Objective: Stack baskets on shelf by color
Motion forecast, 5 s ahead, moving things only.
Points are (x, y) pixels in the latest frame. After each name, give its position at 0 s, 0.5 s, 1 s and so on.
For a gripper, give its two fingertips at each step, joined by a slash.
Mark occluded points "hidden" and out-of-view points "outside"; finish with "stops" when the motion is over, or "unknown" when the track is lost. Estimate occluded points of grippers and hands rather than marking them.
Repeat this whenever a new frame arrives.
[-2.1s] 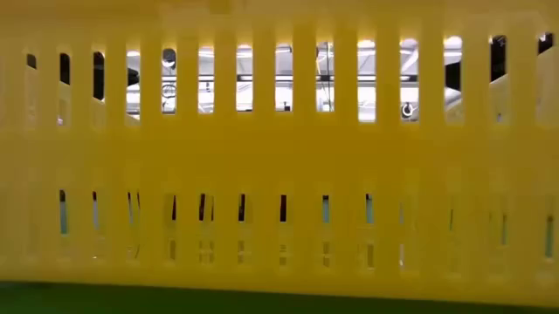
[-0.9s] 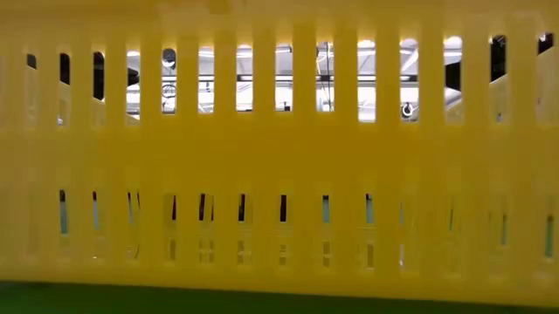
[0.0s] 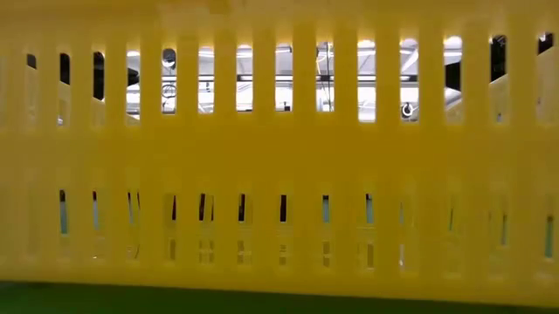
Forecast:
left gripper: (147, 77)/(147, 77) (147, 77)/(147, 77) (149, 79)/(149, 79) (151, 77)/(151, 77) (153, 58)/(153, 58) (157, 45)/(157, 45) (221, 67)/(221, 67) (252, 63)/(252, 63) (260, 56)/(260, 56) (260, 61)/(260, 61) (260, 65)/(260, 65)
right gripper: (430, 73)/(430, 73) (430, 73)/(430, 73) (428, 73)/(428, 73) (422, 75)/(422, 75) (398, 82)/(399, 83) (380, 92)/(387, 96) (415, 110)/(434, 113) (419, 121)/(449, 123) (411, 126)/(454, 131) (428, 148)/(454, 150) (437, 150)/(444, 152)

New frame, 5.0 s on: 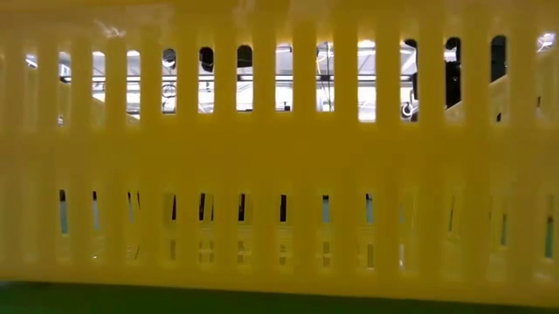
yellow slotted basket: hidden hidden hidden hidden (279, 56) (267, 75) (255, 95) (247, 106) stops
right gripper: (437, 150)/(444, 152) (433, 147)/(440, 149) (389, 115)/(394, 117) (334, 76)/(338, 78) (297, 58)/(299, 60) (285, 72)/(288, 74) (273, 86)/(276, 88) (264, 92)/(268, 95) (261, 88)/(266, 95) (262, 91)/(266, 96) (263, 95)/(266, 98)

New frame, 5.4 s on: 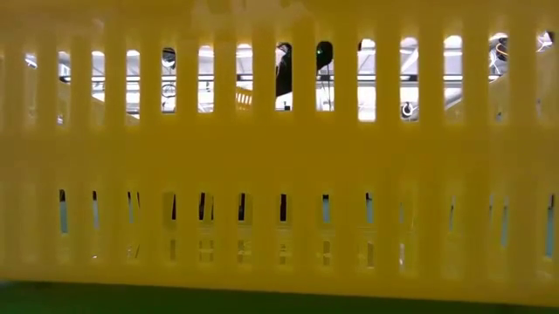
right gripper: (264, 98)/(266, 99) (264, 95)/(266, 97) (261, 92)/(269, 97) (266, 51)/(279, 54) (310, 109)/(328, 113) (276, 49)/(293, 52) (290, 104)/(312, 107) (300, 150)/(325, 152) (293, 157)/(314, 160) (301, 166)/(307, 167) (301, 166)/(306, 167)

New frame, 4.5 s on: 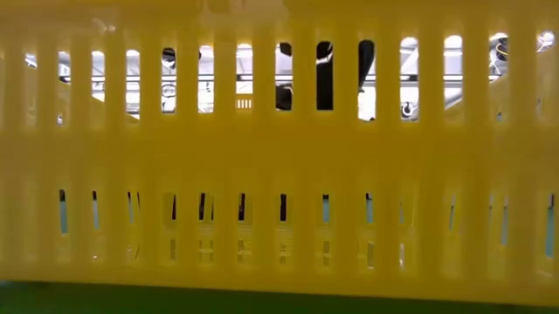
yellow slotted basket: hidden hidden (238, 85) hidden hidden (248, 81) (247, 78) (248, 77) (252, 81) (251, 94) (250, 105)
left gripper: (200, 57)/(200, 57) (200, 57)/(200, 57) (198, 57)/(198, 57) (195, 58)/(195, 58) (192, 60)/(192, 60) (191, 65)/(191, 65) (190, 66)/(190, 66) (190, 68)/(190, 68) (190, 68)/(190, 68) (190, 70)/(190, 70) (191, 74)/(191, 74)
right gripper: (301, 166)/(307, 167) (301, 166)/(306, 167) (286, 100)/(289, 103) (274, 55)/(277, 58) (265, 36)/(267, 38) (257, 66)/(259, 67) (249, 67)/(252, 69) (249, 66)/(251, 68) (255, 70)/(258, 72) (271, 54)/(279, 60) (305, 45)/(315, 50)

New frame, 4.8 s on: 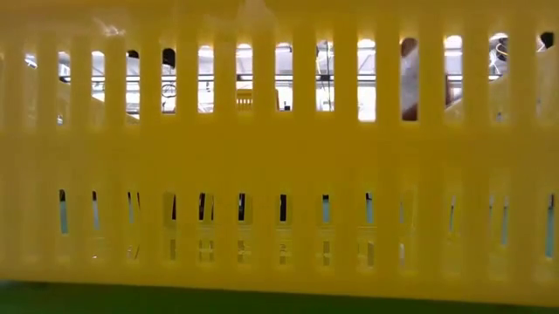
yellow slotted basket: (279, 147) (279, 147) (279, 147) (279, 147) (279, 147) (288, 139) (288, 140) (275, 153) (275, 153) (275, 153) (279, 147)
left gripper: (190, 73)/(190, 73) (192, 76)/(192, 76) (192, 78)/(192, 78) (202, 85)/(197, 84) (211, 97)/(203, 98) (211, 104)/(202, 105) (212, 105)/(202, 108) (217, 108)/(208, 111) (216, 110)/(209, 114) (212, 111)/(205, 114) (208, 111)/(202, 114)
right gripper: (293, 35)/(301, 40) (324, 60)/(336, 64) (342, 55)/(355, 59) (361, 44)/(374, 50) outside outside (421, 108)/(438, 108) (421, 116)/(439, 116) (414, 114)/(426, 115) (406, 104)/(412, 107) (412, 104)/(417, 106)

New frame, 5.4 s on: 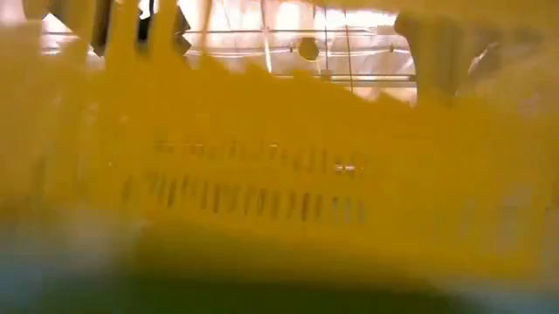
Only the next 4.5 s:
yellow slotted basket: (284, 140) (266, 109) hidden (217, 4) (246, 80) (251, 72) (250, 82) (250, 93) (250, 102) (250, 102)
left gripper: (205, 112)/(201, 113) (204, 111)/(200, 113) (204, 110)/(200, 113) (204, 111)/(201, 114) (190, 130)/(186, 133) (188, 133)/(184, 135) (184, 134)/(180, 137) (180, 136)/(176, 139) (173, 138)/(170, 141) (192, 113)/(188, 118)
right gripper: (424, 109)/(428, 112) outside outside outside (247, 70)/(250, 72) (252, 59)/(255, 61) (254, 55)/(257, 57) (256, 50)/(259, 52) (259, 41)/(265, 46) (312, 28)/(313, 39)

